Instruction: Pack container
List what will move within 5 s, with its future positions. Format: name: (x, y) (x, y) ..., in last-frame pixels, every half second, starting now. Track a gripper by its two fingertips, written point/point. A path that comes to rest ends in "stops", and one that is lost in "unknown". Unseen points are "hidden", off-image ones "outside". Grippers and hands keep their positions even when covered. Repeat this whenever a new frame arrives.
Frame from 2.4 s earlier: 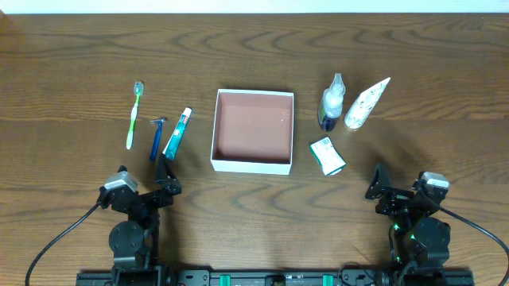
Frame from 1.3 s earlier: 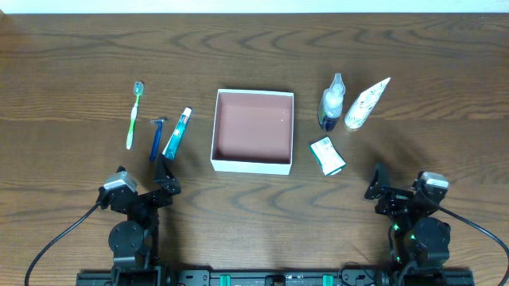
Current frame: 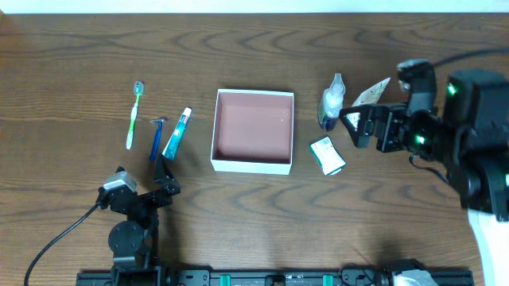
clear pump bottle with dark liquid: (332, 104) (332, 104) (332, 104) (332, 104) (332, 104) (332, 104) (332, 104) (330, 103) (328, 100) (309, 92) (284, 103)
right gripper: (357, 146)/(342, 113) (321, 127)/(313, 91) (301, 91)/(301, 62) (305, 87)/(322, 72) (310, 83)/(344, 83) (312, 89)/(345, 89) (314, 93)/(345, 94) (316, 96)/(342, 98) (317, 93)/(340, 95) (301, 88)/(322, 91) (274, 100)/(296, 100)

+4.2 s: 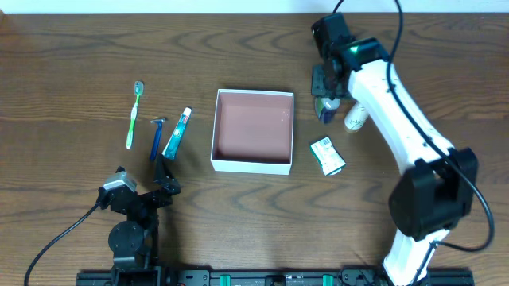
clear pump bottle with dark liquid: (328, 97) (297, 89) (276, 112) (279, 114) (280, 115) (281, 115) (281, 115) (281, 115) (281, 115) hidden hidden
white lotion tube: (366, 105) (366, 105) (366, 105) (366, 105) (366, 105) (366, 105) (366, 105) (357, 106) (334, 108) (306, 118) (280, 127)
right gripper: (317, 91)/(340, 92) (289, 86)/(310, 91) (264, 110)/(286, 106) (266, 110)/(289, 106) (282, 95)/(303, 94) (323, 79)/(345, 84) (367, 78)/(392, 88) (355, 97)/(372, 98) (338, 117)/(340, 98) (304, 125)/(313, 110) (271, 129)/(290, 123)

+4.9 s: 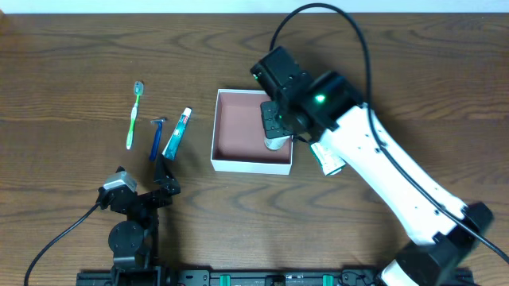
green and white soap packet: (328, 156) (328, 156) (328, 156) (328, 156) (328, 156) (328, 156) (326, 155) (301, 151) (277, 146) (251, 141) (228, 136)
right gripper: (271, 130)/(289, 123) (272, 127)/(290, 124) (271, 121)/(293, 120) (285, 122)/(304, 113) (318, 131)/(322, 106) (322, 142)/(333, 121) (311, 155)/(338, 143) (291, 156)/(309, 138) (272, 157)/(281, 133) (252, 156)/(252, 128) (229, 150)/(230, 125)

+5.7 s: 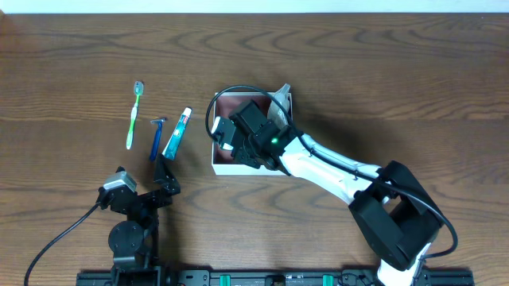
left gripper: (121, 167)/(161, 155) (121, 167)/(161, 155) (121, 167)/(161, 155) (121, 167)/(161, 155) (121, 146)/(154, 146) (121, 120)/(146, 136) (121, 102)/(140, 128) (120, 99)/(138, 123) (117, 105)/(134, 121) (111, 118)/(130, 119) (124, 118)/(143, 119)
right gripper: (239, 157)/(229, 133) (240, 160)/(228, 133) (282, 154)/(271, 126) (355, 133)/(362, 101) (370, 128)/(382, 95) stops

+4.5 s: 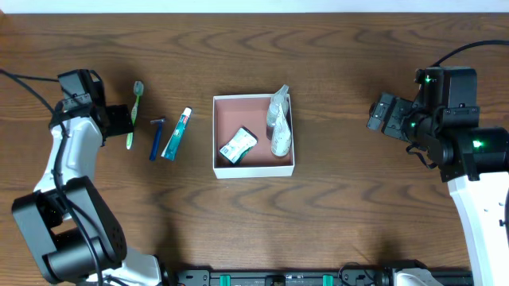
green and white toothbrush: (134, 114) (134, 114) (133, 114) (132, 114) (129, 114) (127, 114) (127, 114) (130, 114) (134, 114) (135, 117) (151, 106)
left gripper: (111, 118)/(130, 119) (124, 118)/(143, 119) (126, 118)/(139, 119) (127, 117)/(136, 117) (124, 112)/(137, 113) (122, 109)/(139, 110) (125, 114)/(145, 116) (128, 114)/(144, 116) (130, 114)/(142, 116) (132, 116)/(139, 116) (148, 106)/(155, 107)

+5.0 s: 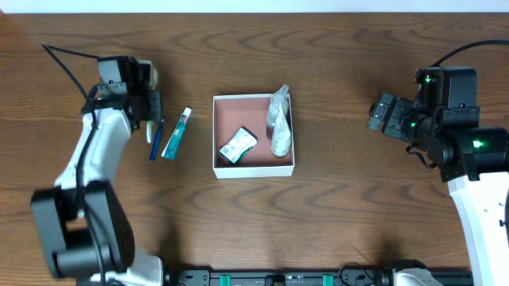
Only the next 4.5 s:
green and white toothbrush: (151, 106) (192, 115) (222, 130) (223, 136) stops
left gripper: (148, 106)/(155, 107) (189, 116)/(197, 117) (219, 129)/(227, 130) (219, 135)/(230, 136) (218, 136)/(232, 138) (217, 138)/(234, 139) (177, 131)/(194, 133) (148, 127)/(165, 129) (151, 129)/(163, 130) (152, 131)/(159, 131)

